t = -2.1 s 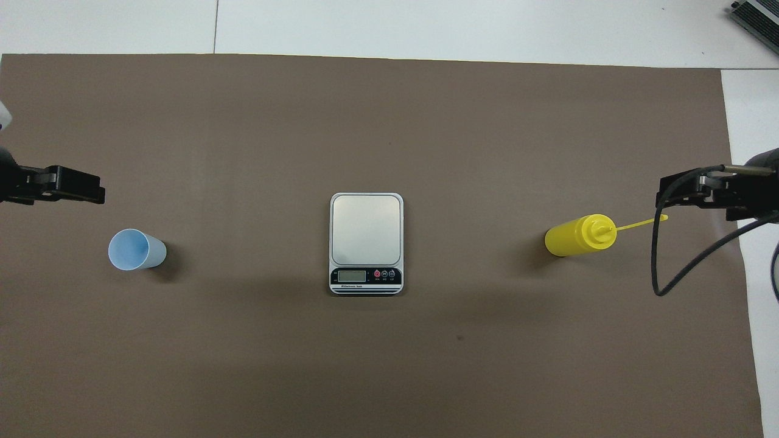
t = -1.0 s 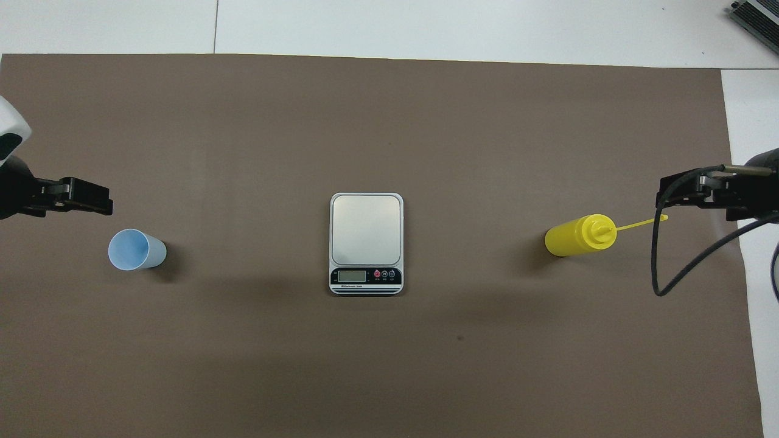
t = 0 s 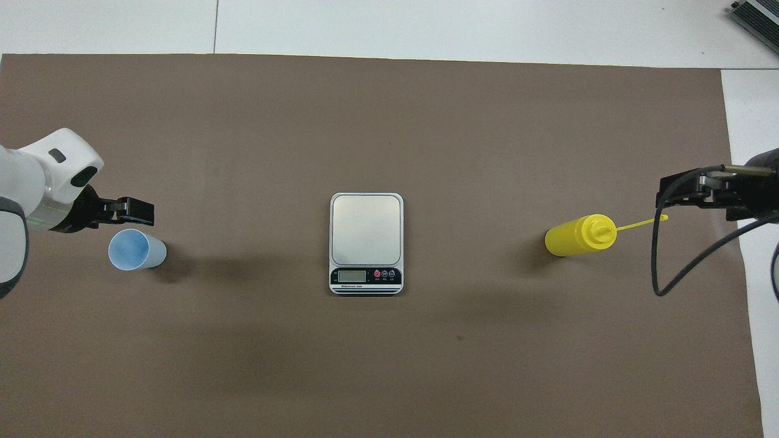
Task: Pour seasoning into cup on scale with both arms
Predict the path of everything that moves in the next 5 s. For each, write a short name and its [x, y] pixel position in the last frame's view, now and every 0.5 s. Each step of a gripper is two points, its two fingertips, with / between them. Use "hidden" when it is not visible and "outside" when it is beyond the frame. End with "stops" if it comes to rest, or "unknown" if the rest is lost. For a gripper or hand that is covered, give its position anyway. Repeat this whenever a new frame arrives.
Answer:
light blue cup: [136, 249] [136, 249] [136, 249] [136, 249] [136, 249] [136, 249] [136, 249] [135, 244] [140, 239] [166, 234] [210, 233]
robot's left gripper: [147, 218]/[95, 221] [164, 224]/[117, 227] [172, 234]/[126, 237] [175, 238]/[132, 241] [172, 240]/[137, 242] [163, 240]/[137, 243] [158, 241]/[146, 242] [152, 241]/[150, 241] [156, 236]/[154, 236] [181, 228]/[179, 228] [230, 228]/[228, 228]

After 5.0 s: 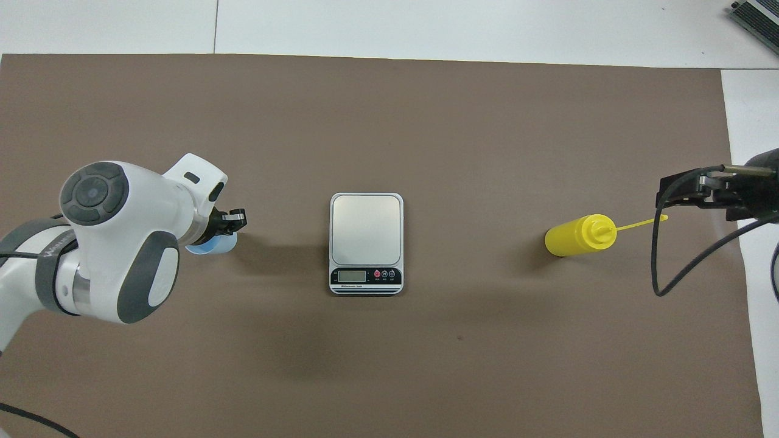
light blue cup: [208, 234] [260, 225] [321, 219] [341, 226] hidden hidden hidden [348, 227] stops
robot's left gripper: [228, 228]/[226, 228] [277, 217]/[275, 217] [341, 210]/[339, 211] [362, 217]/[361, 218] [366, 222]/[364, 223] [364, 220]/[362, 221] [371, 207]/[350, 216] [363, 196]/[339, 207] [309, 194]/[281, 203] [181, 174]/[150, 175] [119, 185]/[88, 183]
robot's right gripper: [729, 211]/[662, 200] [729, 211]/[662, 200] [729, 211]/[662, 200] [729, 211]/[662, 200] [729, 211]/[662, 200] [729, 211]/[662, 200] [729, 211]/[662, 200] [726, 212]/[659, 207] [720, 220]/[664, 229] [710, 236]/[666, 257] [679, 234]/[645, 262]

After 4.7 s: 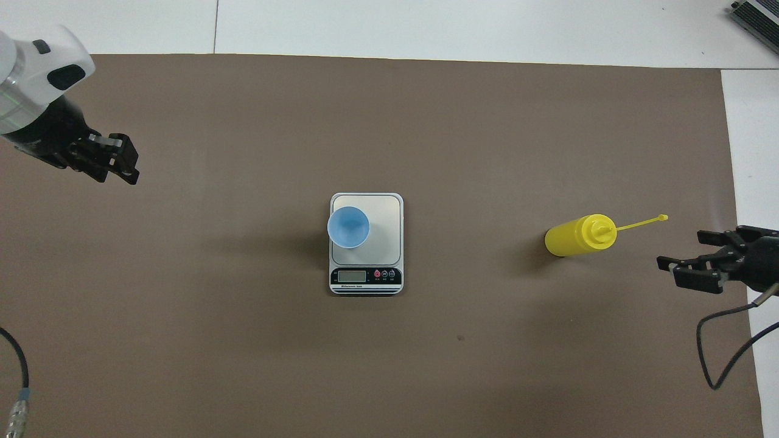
yellow squeeze bottle: [581, 236] [580, 236] [579, 235] [577, 234] [576, 235] [575, 235] [569, 217] [562, 199] [520, 180] [475, 181] [442, 194]
robot's left gripper: [131, 177]/[101, 175] [125, 187]/[93, 185] [117, 190]/[78, 188] [113, 194]/[50, 189] [112, 197]/[49, 192] [112, 197]/[48, 193] [112, 197]/[49, 193] [111, 197]/[48, 193] [112, 200]/[49, 196] [115, 208]/[53, 204] [115, 210]/[53, 206]
robot's right gripper: [700, 236]/[662, 260] [663, 237]/[633, 266] [629, 228]/[605, 261] [592, 218]/[569, 250] [579, 218]/[556, 249] [573, 216]/[551, 247] [567, 210]/[552, 230] [552, 189]/[538, 207] [518, 174]/[503, 193] [480, 177]/[464, 199] [456, 189]/[443, 212]

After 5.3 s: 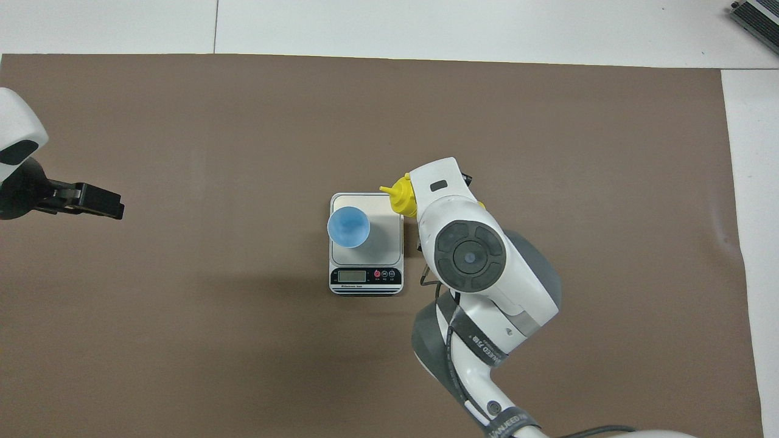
yellow squeeze bottle: [436, 201] [434, 212] [430, 211] [422, 210] [421, 209] [421, 211] [421, 212] [421, 210] [425, 213] [465, 234] [491, 209]
robot's right gripper: [446, 190]/[434, 215] [439, 194]/[431, 218] [431, 192]/[428, 213] [433, 185]/[434, 206] [424, 191]/[429, 210] [427, 192]/[433, 210] [427, 191]/[433, 210] [429, 187]/[432, 206] [457, 206]/[449, 227] [479, 219]/[464, 241] [516, 202]/[499, 225]

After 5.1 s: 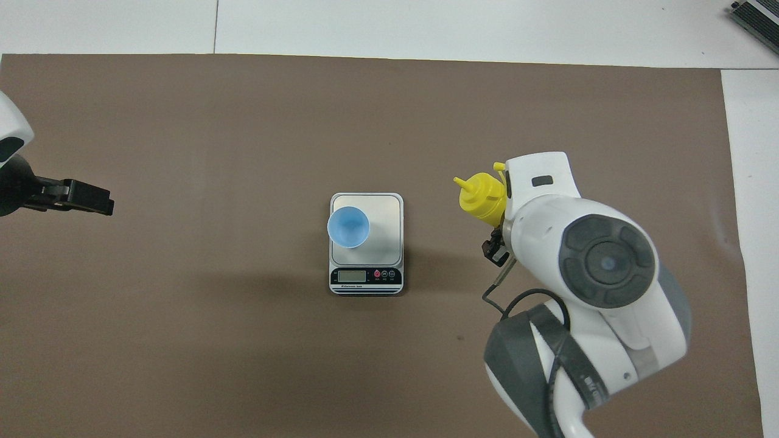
yellow squeeze bottle: [494, 204] [524, 199] [551, 196] [557, 206] [563, 218] [562, 224] [569, 228] [575, 231] stops
robot's right gripper: [518, 201]/[500, 223] [536, 192]/[521, 213] [543, 195]/[530, 215] [548, 204]/[536, 223] [550, 209]/[540, 228] [559, 207]/[541, 240] [575, 204]/[554, 240] [610, 218]/[592, 257] [655, 216]/[641, 259] [716, 189]/[690, 233] [703, 181]/[658, 210]

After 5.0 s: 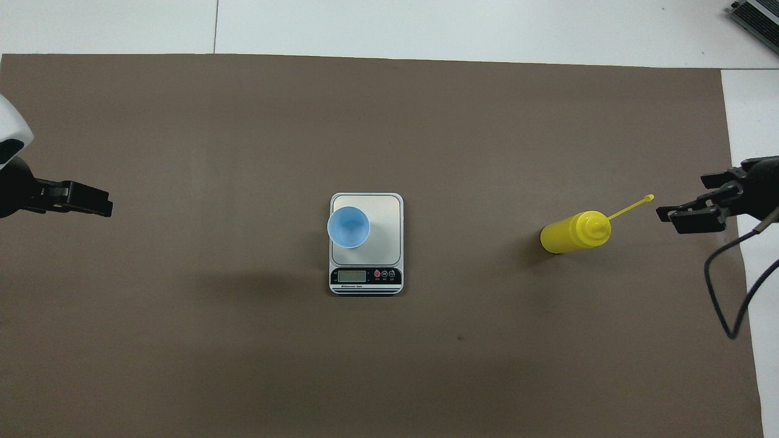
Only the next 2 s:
robot's right gripper: [703, 181]/[659, 210] [711, 185]/[647, 194] [732, 182]/[664, 177] [722, 193]/[655, 187] [717, 200]/[651, 194]

